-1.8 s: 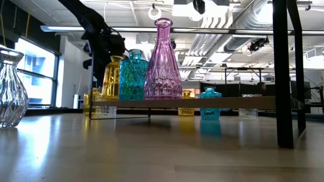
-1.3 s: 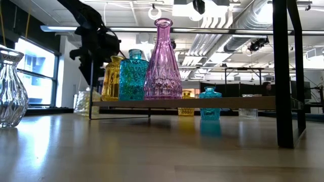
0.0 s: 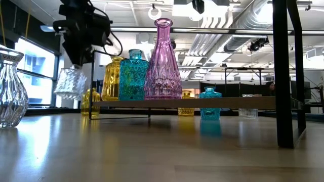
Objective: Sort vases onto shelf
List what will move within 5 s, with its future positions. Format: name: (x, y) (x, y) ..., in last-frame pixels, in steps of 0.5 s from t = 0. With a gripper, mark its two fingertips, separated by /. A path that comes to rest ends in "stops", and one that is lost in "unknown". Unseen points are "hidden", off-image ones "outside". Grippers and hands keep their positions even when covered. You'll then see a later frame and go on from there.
clear square glass vase: (70, 83) (65, 100) (66, 101) (70, 101) (70, 101) (69, 102) (69, 103) (69, 103) (67, 103) (65, 103) (69, 101)
robot's left gripper: (78, 69)/(78, 69) (73, 86)/(73, 86) (75, 87)/(75, 87) (80, 88)/(80, 88) (76, 85)/(76, 85) (71, 83)/(71, 83) (74, 82)/(71, 78) (80, 84)/(76, 79) (80, 84)/(75, 79) (74, 94)/(70, 90) (73, 92)/(72, 92)

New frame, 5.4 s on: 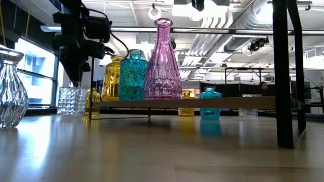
clear square glass vase: (72, 99) (77, 77) (85, 56) (104, 35) (138, 28) (175, 34) (187, 47) (179, 64) (183, 73) (186, 78) (185, 80)
robot's left gripper: (77, 87)/(77, 86) (72, 73)/(72, 72) (85, 45)/(85, 45) (102, 24)/(101, 24) (134, 15)/(134, 14) (172, 24)/(172, 23) (190, 28)/(190, 28) (176, 52)/(176, 52) (179, 64)/(179, 63) (183, 62)/(183, 62) (181, 67)/(180, 67)
robot's right gripper: outside outside outside outside (179, 13)/(179, 13) (196, 33)/(196, 33) (209, 38)/(209, 38) (216, 32)/(216, 32) (218, 26)/(218, 26) (221, 16)/(221, 16) (220, 11)/(220, 11)

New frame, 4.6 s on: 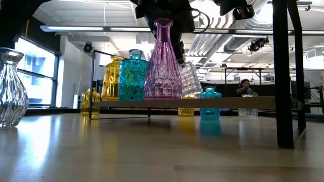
clear square glass vase: (186, 79) (185, 80) (183, 81) (182, 82) (182, 82) (182, 82) (182, 82) (182, 82) (193, 79) (200, 78) (208, 77)
robot's left gripper: (183, 65)/(183, 64) (180, 67)/(179, 66) (181, 67)/(180, 65) (190, 31)/(189, 28) outside outside outside outside outside outside outside
robot's right gripper: (221, 14)/(221, 14) (220, 11)/(220, 11) (220, 11)/(220, 11) (215, 11)/(215, 11) (185, 16)/(185, 16) (162, 47)/(162, 47) (162, 61)/(162, 61) (164, 73)/(164, 73) (178, 73)/(178, 73) (182, 75)/(182, 75) (198, 76)/(198, 76)

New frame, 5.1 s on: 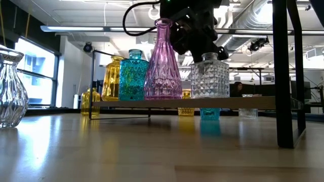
robot's right gripper: (200, 74)/(200, 74) (217, 66)/(217, 66) (219, 63)/(219, 63) (240, 26)/(240, 26) (246, 34)/(246, 34) (220, 48)/(220, 48) (225, 61)/(225, 61) (219, 68)/(219, 68) (220, 69)/(220, 69) (215, 73)/(215, 73) (206, 64)/(206, 64)

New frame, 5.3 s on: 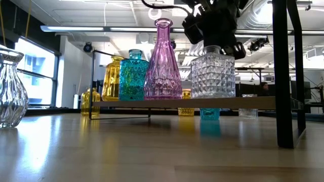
clear square glass vase: (213, 73) (212, 73) (212, 73) (212, 72) (209, 71) (206, 70) stops
robot's right gripper: (206, 57)/(206, 57) (199, 47)/(199, 47) (210, 63)/(210, 63) (214, 61)/(214, 61) (208, 52)/(208, 52) (205, 47)/(205, 47) (201, 36)/(201, 36) outside outside (205, 2)/(205, 2) (212, 5)/(212, 5)

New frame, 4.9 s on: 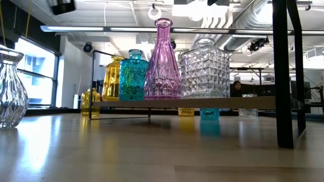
clear round ribbed vase: (8, 89) (8, 89) (8, 89) (8, 89) (8, 89) (7, 89) (7, 88) (7, 76) (6, 44) (111, 1) (142, 2)
robot's left gripper: outside outside outside (9, 40)/(7, 39) (25, 50)/(9, 39) (20, 65)/(4, 58) (7, 77)/outside outside outside outside outside
robot's right gripper: (209, 4)/(209, 4) (211, 6)/(211, 6) (208, 2)/(208, 2) outside outside outside outside outside outside outside outside

